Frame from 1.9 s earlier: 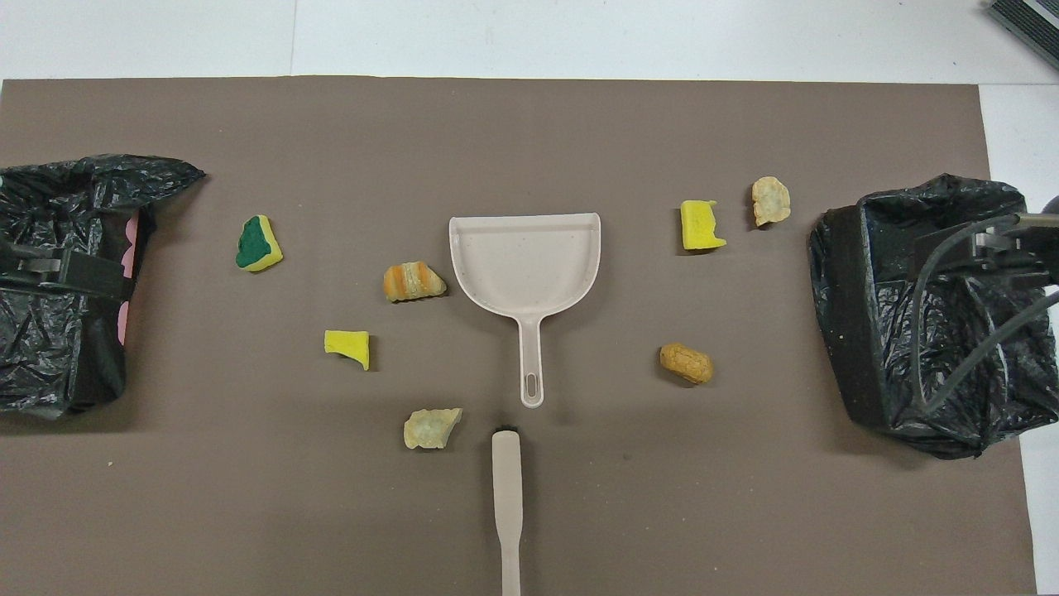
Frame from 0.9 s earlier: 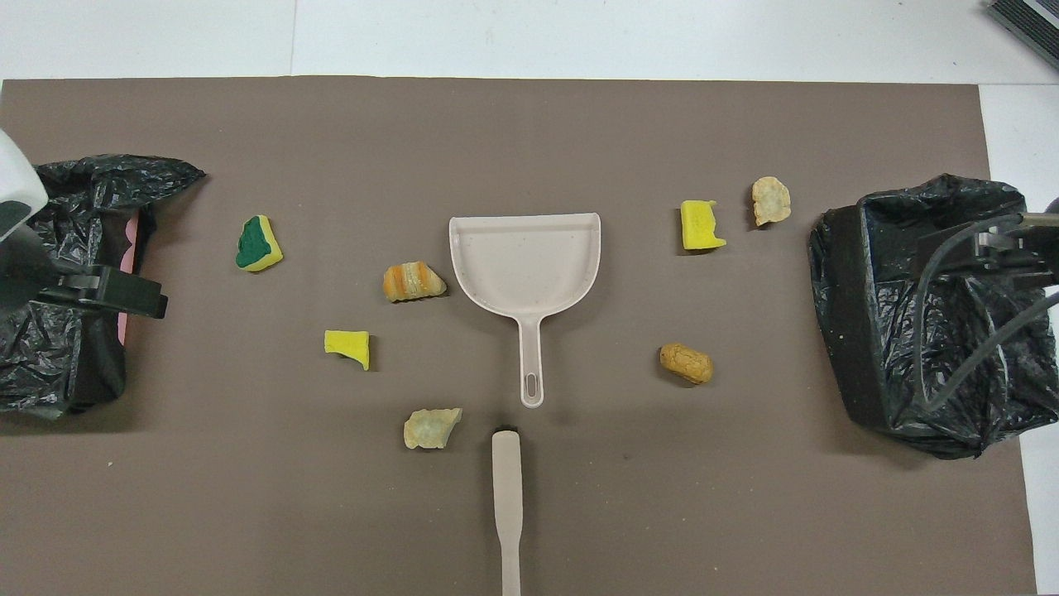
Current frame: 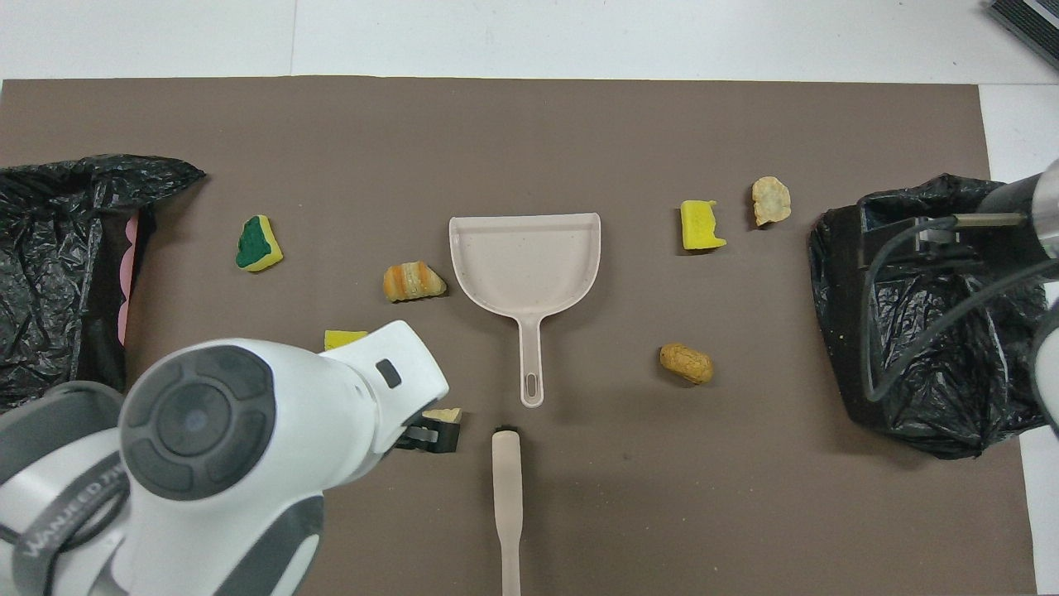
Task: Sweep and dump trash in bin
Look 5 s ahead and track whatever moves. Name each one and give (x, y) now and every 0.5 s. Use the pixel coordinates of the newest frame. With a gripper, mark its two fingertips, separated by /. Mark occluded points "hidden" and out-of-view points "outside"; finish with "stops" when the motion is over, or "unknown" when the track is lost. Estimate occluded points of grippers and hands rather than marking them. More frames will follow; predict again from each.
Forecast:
beige dustpan: (526, 278) (526, 278) (526, 278) (526, 278) (526, 278) (526, 278) (527, 260) (550, 251) (578, 274) (591, 288) (580, 285)
beige hand brush: (508, 521) (508, 521) (508, 521) (508, 521) (508, 521) (494, 521) (454, 498) (385, 419) (286, 332) (206, 281) (215, 272)
robot's left gripper: (429, 423)/(349, 409) (501, 490)/(430, 476) (538, 560)/(474, 545) (545, 580)/(486, 571) (522, 568)/(504, 566) (511, 564)/(493, 562) (470, 554)/(451, 555) (396, 463)/(376, 464) (304, 369)/(284, 369) (207, 321)/(187, 320) (210, 308)/(192, 306)
robot's right gripper: (962, 260)/(871, 258) (787, 249)/(706, 247) (638, 268)/(567, 267) (577, 312)/(511, 313) (557, 362)/(495, 363) (548, 371)/(506, 371) (542, 365)/(522, 365) (638, 318)/(621, 332) (681, 303)/(673, 323) (707, 272)/(707, 294) (684, 256)/(685, 276)

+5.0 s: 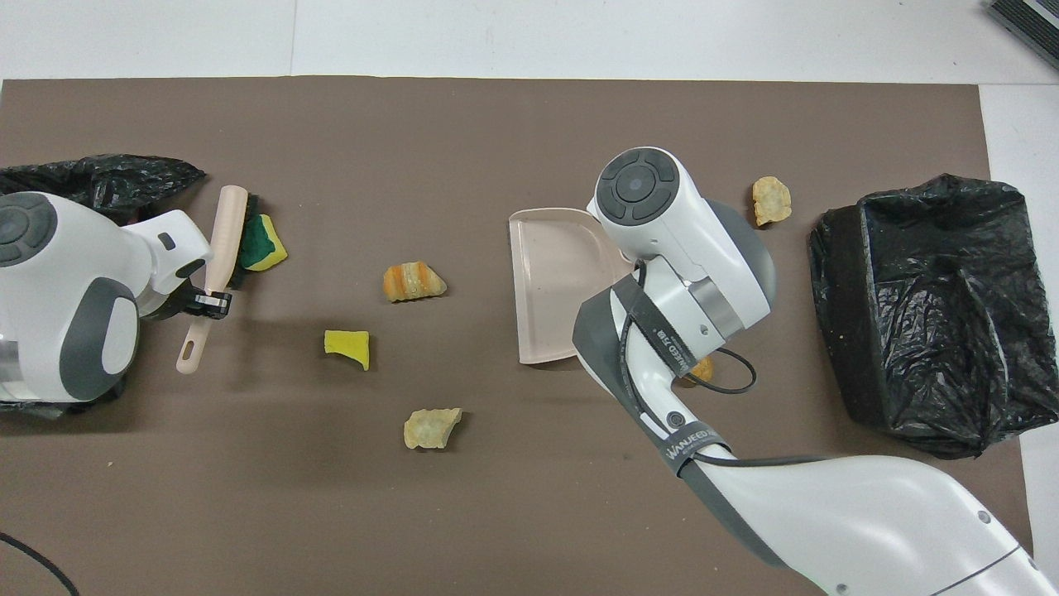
beige dustpan: (579, 285) (575, 283) (573, 281) (572, 281) (573, 282) (578, 289) (575, 329) (570, 348) (574, 339) stops
beige hand brush: (218, 272) (304, 284) (393, 312) (492, 346) (501, 360) (442, 435) (440, 474) (448, 433) (430, 381) (371, 370) (328, 379)
green and yellow sponge piece: (263, 243) (339, 248) (422, 270) (517, 279) (543, 276) (548, 282) (545, 321) (539, 341) (542, 332) stops
striped bread roll piece: (414, 281) (414, 281) (451, 303) (524, 329) (551, 327) (547, 334) (540, 374) (540, 394) (544, 385) (538, 382) (533, 386)
pale croissant piece: (432, 427) (432, 427) (432, 427) hidden hidden hidden (432, 427) (446, 388) (447, 349) (441, 339) (439, 339)
robot's left gripper: (214, 309)/(196, 306) (312, 318)/(294, 318) (407, 346)/(390, 348) (523, 382)/(506, 386) (521, 388)/(504, 394) (455, 438)/(439, 450) (473, 492)/(465, 510) (494, 439)/(486, 455) (473, 390)/(460, 402) (405, 391)/(388, 401) (326, 410)/(307, 417)
robot's right gripper: (683, 256)/(684, 276) (678, 256)/(680, 277) (676, 255)/(678, 276) (676, 255)/(677, 275) (676, 254)/(678, 275) (681, 264)/(681, 285) (691, 329)/(689, 351) (678, 330)/(680, 352) (681, 319)/(683, 340) (678, 319)/(679, 340) (677, 326)/(677, 347)

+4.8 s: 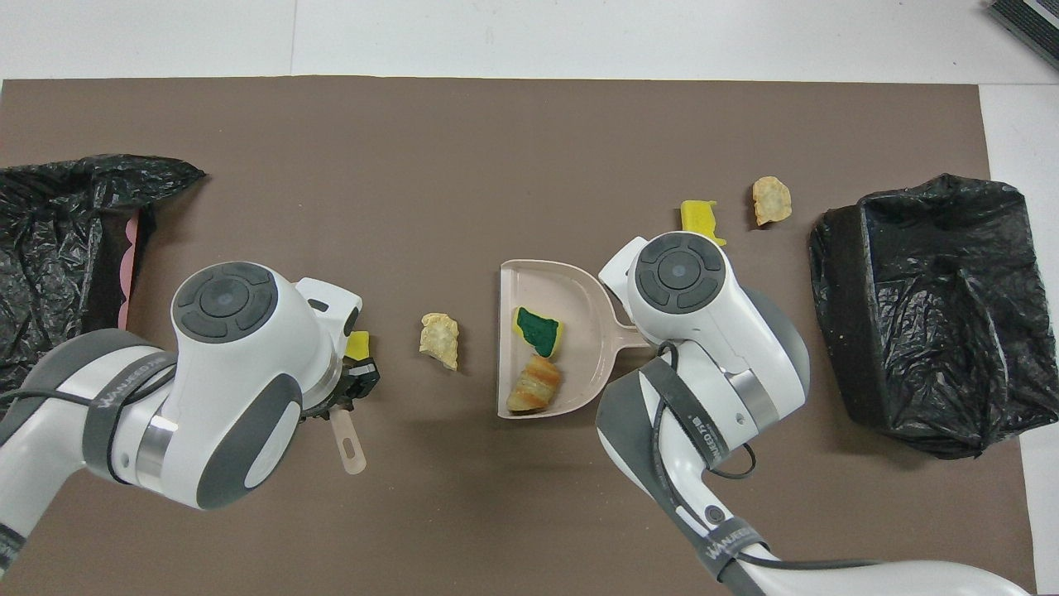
beige dustpan: (569, 338) (566, 342) (564, 344) (564, 344) (564, 343) (575, 312) (660, 275) (808, 272) (892, 287) (973, 313) (1027, 322)
beige hand brush: (328, 376) (328, 383) (374, 389) (469, 403) (502, 408) (447, 383) (461, 417) (500, 469) (510, 489) stops
green and yellow sponge piece: (536, 331) (533, 335) (535, 338) (557, 342) (582, 343) (594, 317) (679, 283) (825, 279) (908, 292) (994, 316) (1044, 327)
striped bread roll piece: (534, 384) (531, 388) (529, 391) (539, 388) (550, 384) (553, 354) (633, 321) (776, 322) (857, 338) (942, 363) (994, 370)
small yellow sponge piece: (347, 348) (357, 347) (404, 341) (496, 332) (538, 325) (544, 273) (624, 225) (770, 217) (853, 230) (927, 265) (962, 282)
pale croissant piece: (439, 339) (439, 339) (462, 335) (521, 325) (558, 317) (569, 289) (650, 252) (792, 248) (872, 262) (954, 287) (994, 297)
robot's left gripper: (346, 401)/(328, 408) (313, 422)/(294, 427) (395, 418)/(378, 422) (510, 442)/(492, 443) (512, 437)/(495, 439) (449, 407)/(433, 410) (467, 441)/(449, 444) (519, 507)/(501, 510) (533, 520)/(505, 526) (507, 427)/(444, 447) (421, 318)/(356, 334)
robot's right gripper: (676, 325)/(676, 346) (667, 325)/(668, 346) (666, 325)/(667, 346) (666, 325)/(667, 346) (670, 320)/(671, 341) (685, 304)/(684, 324) (772, 266)/(772, 288) (937, 262)/(938, 286) outside outside outside

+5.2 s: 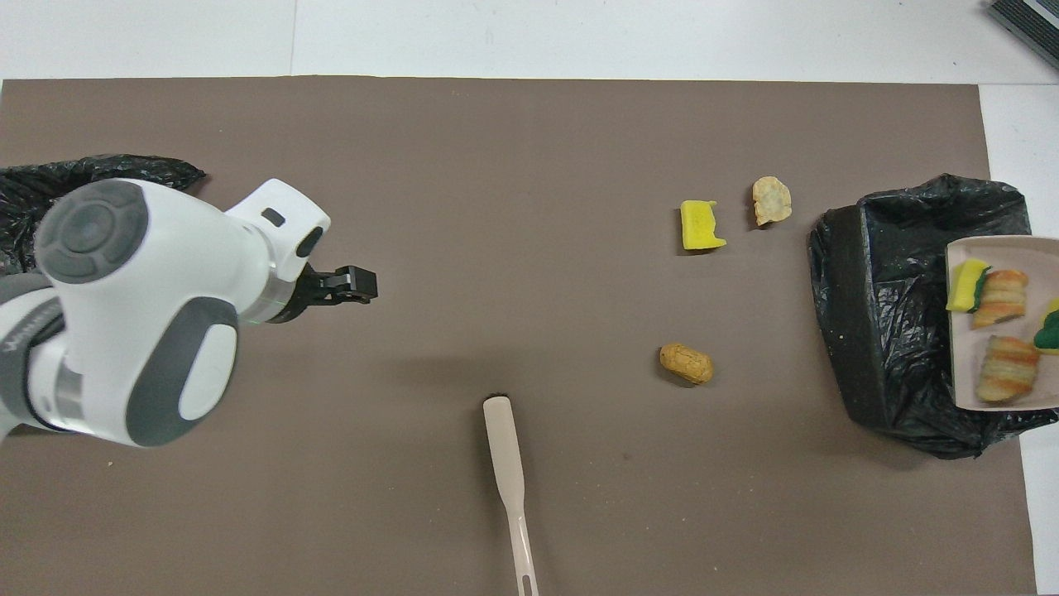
beige dustpan: (1042, 323) (1035, 321) (1037, 324) (1010, 290) (904, 222) (765, 160) (641, 136) (555, 157) (519, 177) (508, 187) (494, 207)
green and yellow sponge piece: (1056, 328) (1028, 325) (979, 338) (954, 365) hidden (945, 369) stops
striped bread roll piece: (1008, 369) (974, 363) (911, 374) stops
small yellow sponge piece: (968, 285) (899, 282) (887, 280) (887, 280) (887, 280) hidden hidden (887, 280) stops
pale croissant piece: (1001, 298) (922, 298) (912, 298) hidden (912, 298) hidden hidden (912, 298) stops
robot's left gripper: (367, 294)/(299, 306) (226, 275)/(147, 279) (173, 260)/(87, 261) (158, 264)/(70, 263) (158, 265)/(70, 263) (155, 264)/(67, 263) (146, 263)/(57, 263) stops
robot's right gripper: outside outside outside outside outside (877, 237)/(854, 257) (693, 232)/(668, 240) (562, 261)/(540, 261) (515, 273)/(494, 271) (507, 285)/(487, 284) (500, 292)/(477, 292)

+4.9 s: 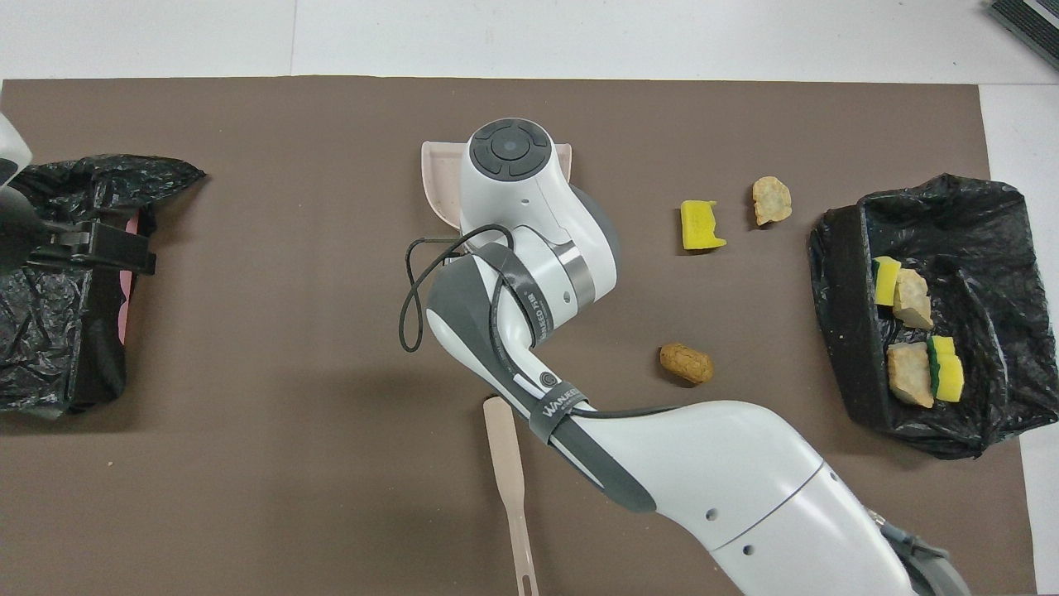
beige dustpan: (495, 205) (490, 211) (490, 212) (490, 212) (490, 212) (490, 212) (490, 212) (490, 212) (490, 212) (477, 213) (475, 214)
beige hand brush: (510, 490) (510, 490) (510, 490) (510, 490) (510, 490) (510, 490) (510, 490) (511, 490) (532, 481) (696, 375) (787, 257)
robot's left gripper: (144, 263)/(56, 263) (145, 263)/(57, 263) (191, 244)/(104, 242) (333, 232)/(255, 219) (439, 251)/(372, 235) (489, 264)/(426, 253) (517, 281)/(459, 276) (500, 286)/(472, 284) (488, 275)/(469, 275) (471, 281)/(461, 281) (481, 280)/(453, 280)
robot's right gripper: (503, 291)/(482, 291) (514, 287)/(462, 287) (552, 354)/(482, 358) (570, 430)/(495, 439) (568, 513)/(499, 525) (564, 553)/(503, 569) (544, 561)/(522, 567) (542, 562)/(524, 565) (616, 528)/(596, 528) (742, 421)/(722, 420) (816, 319)/(796, 321)

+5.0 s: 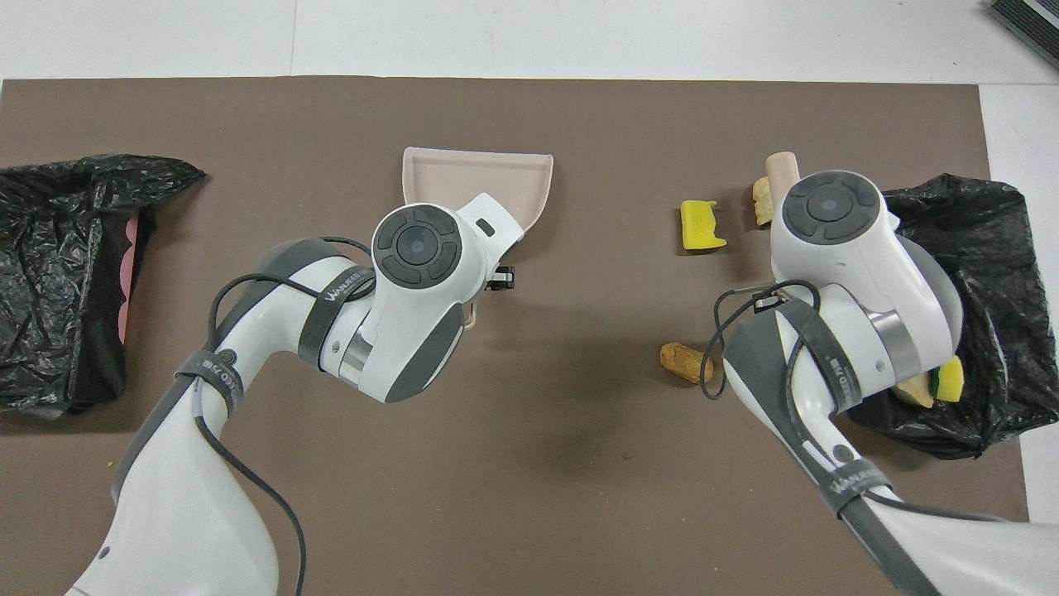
beige dustpan: (475, 214) (475, 214) (473, 212) (461, 209) (469, 268) (474, 303) (491, 308) (498, 312) (511, 332) (520, 343) (523, 349)
beige hand brush: (793, 248) (810, 232) (803, 238) (728, 277) (680, 291) (660, 300) (570, 354) (559, 355) (702, 345) (752, 378) (753, 389)
yellow sponge block: (700, 225) (700, 225) (697, 226) (672, 234) (623, 249) (600, 260) (497, 328) (487, 336) (493, 350) (502, 359) (505, 368)
round pale bread piece: (769, 200) (770, 200) (766, 203) (697, 231) (646, 246) (625, 256) (524, 320) (508, 333) (521, 345) (530, 354) (533, 361)
robot's left gripper: (481, 280)/(453, 280) (481, 283)/(455, 283) (476, 282)/(455, 281) (414, 284)/(395, 273) (387, 327)/(379, 307) (392, 335)/(385, 315) (410, 340)/(405, 320) (414, 342)/(410, 321) (416, 342)/(414, 321) (425, 354)/(425, 332) (426, 364)/(425, 342)
robot's right gripper: (821, 314)/(801, 317) (843, 289)/(823, 293) (834, 297)/(815, 300) (749, 335)/(732, 338) (701, 350)/(684, 354) (653, 383)/(637, 389) (596, 423)/(580, 431) (665, 413)/(646, 418) (726, 416)/(706, 416) (779, 459)/(759, 458) (723, 467)/(704, 468)

